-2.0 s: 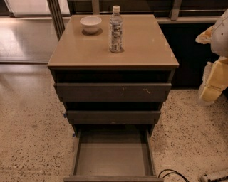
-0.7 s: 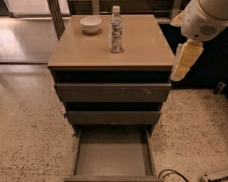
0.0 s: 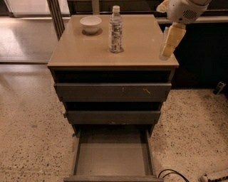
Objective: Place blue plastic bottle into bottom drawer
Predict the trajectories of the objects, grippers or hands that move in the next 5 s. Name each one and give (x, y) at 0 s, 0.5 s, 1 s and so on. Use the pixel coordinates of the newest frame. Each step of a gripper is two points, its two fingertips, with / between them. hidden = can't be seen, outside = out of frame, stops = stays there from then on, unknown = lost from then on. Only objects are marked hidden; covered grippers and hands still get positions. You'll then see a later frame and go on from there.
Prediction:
robot gripper: (163, 58)/(157, 10) (156, 57)/(150, 9) (143, 53)/(137, 5) (134, 47)/(130, 0) (134, 47)/(129, 0) (132, 44)/(132, 0) (129, 42)/(134, 0) (126, 43)/(134, 2) (121, 43)/(134, 5) (114, 40)/(127, 7) (109, 38)/(122, 8)

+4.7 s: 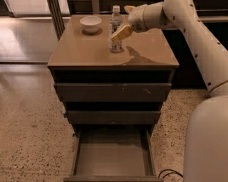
clear plastic bottle: (116, 31) (115, 31) (115, 31) (114, 31) (113, 32) (113, 32) (112, 25) (111, 13) (112, 8) (113, 9) (119, 24)
robot gripper: (112, 39)/(125, 7) (108, 37)/(121, 9) (104, 36)/(117, 10) (102, 33)/(111, 14) (103, 31)/(108, 17) (103, 31)/(108, 18) (102, 23)/(107, 10) (101, 11)/(106, 1) (102, 3)/(109, 0) (104, 2)/(111, 0) (108, 17)/(119, 2)

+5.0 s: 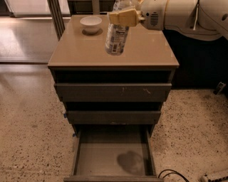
clear plastic bottle: (119, 24) (119, 25) (119, 36) (122, 53) (125, 70) (129, 77) (130, 84) (130, 93) (130, 109) (129, 121) (128, 128)
robot gripper: (108, 17)/(119, 2) (107, 18)/(118, 3) (108, 32)/(119, 15) (110, 51)/(121, 33) (115, 69)/(125, 51) (119, 78)/(128, 60) (122, 85)/(130, 67) (122, 94)/(130, 76) (122, 110)/(130, 93) (121, 123)/(129, 107) (120, 129)/(128, 113)

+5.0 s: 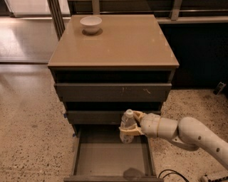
clear plastic bottle: (128, 128) (124, 131) (121, 134) (119, 138) (118, 141) (117, 143) (115, 144) (114, 146) (114, 147) (114, 147) (116, 148)
robot gripper: (120, 129)/(128, 113) (117, 134)/(124, 117) (114, 138)/(120, 122) (112, 142)/(118, 126) (111, 145)/(116, 130) (111, 148)/(115, 133) (110, 149)/(113, 134) (108, 151)/(112, 137) (108, 151)/(112, 138) (108, 151)/(112, 138) (110, 151)/(113, 138)

